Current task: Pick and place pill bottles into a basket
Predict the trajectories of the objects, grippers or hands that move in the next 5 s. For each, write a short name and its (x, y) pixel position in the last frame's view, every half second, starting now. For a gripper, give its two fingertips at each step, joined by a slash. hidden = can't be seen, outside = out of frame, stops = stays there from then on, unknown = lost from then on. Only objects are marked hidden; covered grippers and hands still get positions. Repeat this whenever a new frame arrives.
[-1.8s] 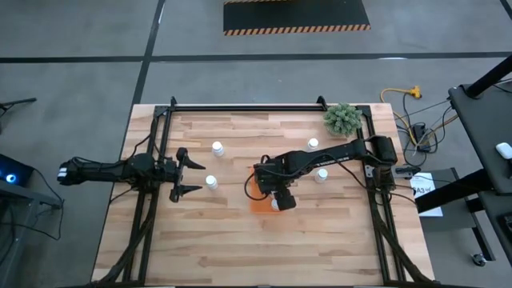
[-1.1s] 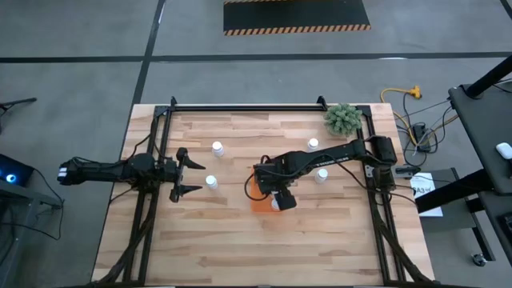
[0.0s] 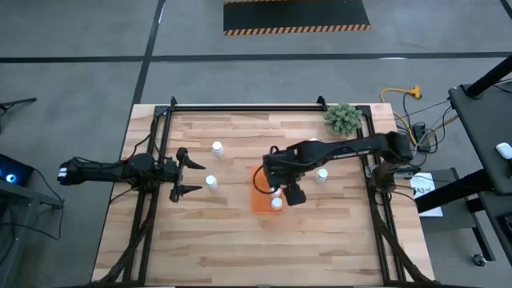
robot's right gripper: (284, 191)/(280, 180) (302, 186)/(301, 174) (312, 176)/(316, 166) (321, 176)/(327, 168) (318, 173)/(326, 167) (321, 172)/(330, 168) (317, 173)/(326, 169) (318, 174)/(328, 170) (318, 176)/(327, 172) (318, 175)/(325, 172) (317, 176)/(323, 172)

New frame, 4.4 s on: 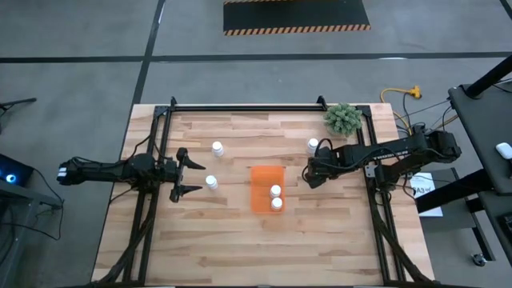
white pill bottle: hidden hidden hidden hidden (298, 167) (287, 169) hidden hidden hidden hidden (276, 177)
robot's right gripper: (318, 176)/(326, 172) (318, 175)/(324, 172) (312, 176)/(317, 172) (306, 174)/(311, 169) (302, 171)/(306, 165) (286, 172)/(289, 164) (279, 174)/(281, 166) (276, 174)/(278, 166) (278, 176)/(279, 169) (277, 178)/(278, 171) (276, 180)/(277, 172)

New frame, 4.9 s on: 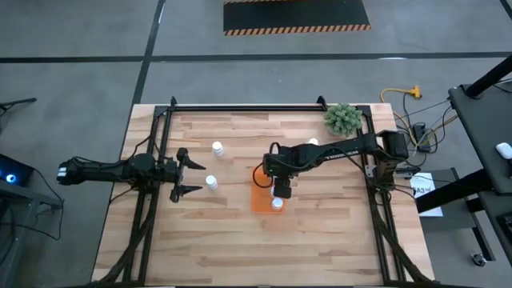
robot's right gripper: (276, 180)/(277, 173) (276, 180)/(277, 172) (276, 181)/(277, 171) (276, 179)/(277, 168) (280, 175)/(281, 164) (294, 157)/(300, 147) (302, 143)/(310, 135) (309, 139)/(317, 132) (309, 142)/(317, 135) (308, 145)/(315, 138) (309, 147)/(316, 141)

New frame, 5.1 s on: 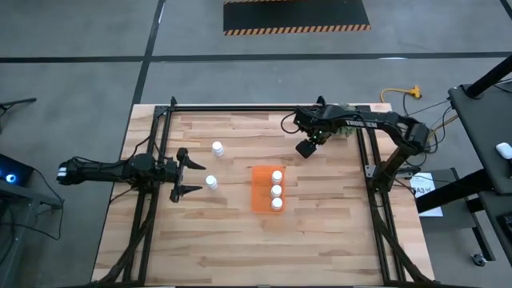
white pill bottle: (311, 146) (297, 145) (296, 142) (295, 144) (295, 144) (293, 141) (295, 138) (301, 140) (300, 142) (296, 148) (291, 159)
robot's left gripper: (206, 171)/(203, 188) (206, 171)/(203, 188) (206, 171)/(203, 188) (206, 171)/(203, 188) (206, 171)/(203, 188) (206, 171)/(203, 188) (206, 171)/(203, 188) (206, 171)/(203, 188) (206, 169)/(203, 186) (187, 151)/(182, 170) (193, 155)/(188, 174)
robot's right gripper: (309, 148)/(316, 142) (309, 148)/(316, 141) (303, 146)/(307, 137) (300, 146)/(302, 137) (298, 154)/(300, 145) (294, 148)/(295, 142) (297, 145)/(299, 139) (301, 145)/(304, 138) (307, 140)/(312, 135) (293, 148)/(297, 142) (288, 160)/(291, 153)

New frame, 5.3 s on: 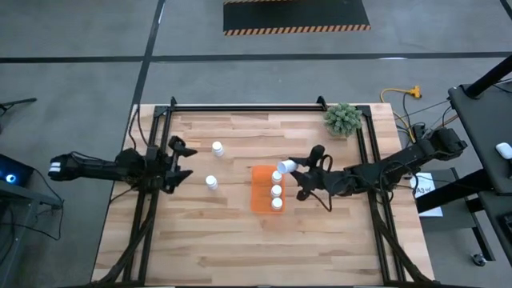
white pill bottle: (287, 166) (285, 172) (287, 176) (286, 180) (283, 185) (277, 189) (270, 190) stops
robot's left gripper: (202, 155)/(200, 173) (224, 167)/(222, 186) (254, 170)/(254, 187) (267, 173)/(268, 189) (272, 180)/(271, 198) (272, 182)/(271, 201) (270, 183)/(268, 202) (270, 182)/(268, 200) (270, 182)/(268, 200) (269, 186)/(268, 196) (272, 185)/(271, 195)
robot's right gripper: (286, 166)/(288, 159) (286, 175)/(287, 167) (289, 176)/(290, 168) (289, 182)/(290, 174) (289, 186)/(289, 178) (277, 190)/(277, 182) (272, 189)/(272, 181) (272, 193)/(272, 185) stops

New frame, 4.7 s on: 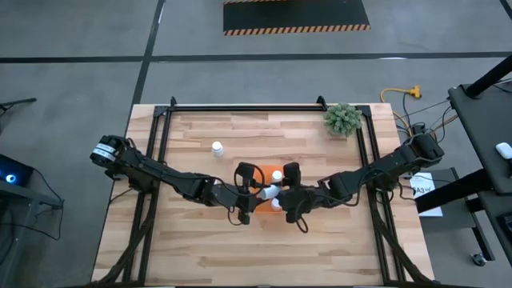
white pill bottle: (270, 192) (271, 189) (273, 186) (276, 194) (274, 197) (272, 196) (271, 198) (271, 198) (271, 198) (273, 199) (278, 200)
robot's left gripper: (270, 186)/(269, 196) (273, 184)/(273, 195) (272, 180)/(273, 191) (275, 187)/(275, 198) (272, 190)/(269, 200) (271, 189)/(268, 199) (271, 191)/(267, 201) (271, 191)/(267, 201) (271, 191)/(267, 201) (273, 192)/(269, 202) (277, 195)/(273, 204)
robot's right gripper: (272, 193)/(272, 185) (271, 198)/(271, 180) (279, 196)/(282, 179) (279, 197)/(283, 181) (280, 202)/(285, 186) (279, 202)/(285, 187) (279, 207)/(285, 192) (279, 207)/(285, 193) stops

